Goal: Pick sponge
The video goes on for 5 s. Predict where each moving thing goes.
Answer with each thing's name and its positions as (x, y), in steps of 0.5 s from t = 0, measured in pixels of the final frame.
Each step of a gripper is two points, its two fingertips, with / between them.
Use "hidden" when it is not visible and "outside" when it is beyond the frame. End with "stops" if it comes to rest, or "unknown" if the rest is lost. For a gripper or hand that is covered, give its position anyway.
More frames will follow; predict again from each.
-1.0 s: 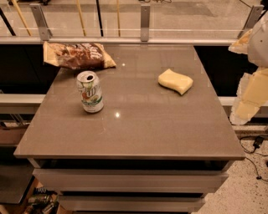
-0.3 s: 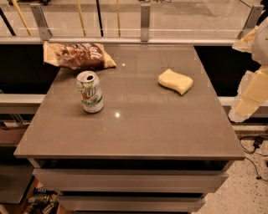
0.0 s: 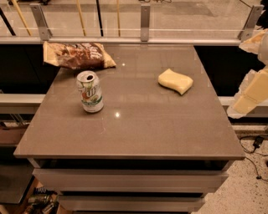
robot gripper: (232, 114)/(240, 46) (221, 108)/(238, 48) (207, 103)/(231, 53) (197, 105)/(223, 60) (191, 105)/(217, 65) (189, 102)/(213, 66) (187, 100)/(209, 68) (182, 98)/(204, 66) (175, 97)/(198, 63) (173, 96)/(197, 64) (171, 96)/(196, 65)

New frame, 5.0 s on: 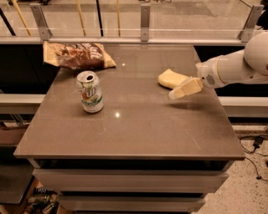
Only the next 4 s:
yellow sponge: (175, 82) (175, 82) (175, 82) (173, 82) (170, 82) (169, 82) (169, 78) (171, 72) (175, 65)
robot gripper: (171, 96)/(196, 65) (167, 97)/(193, 67) (163, 97)/(189, 69) (163, 93)/(182, 73) (165, 89)/(176, 76) (165, 88)/(174, 76) (165, 84)/(174, 73) (168, 78)/(177, 66) (174, 71)/(182, 59)

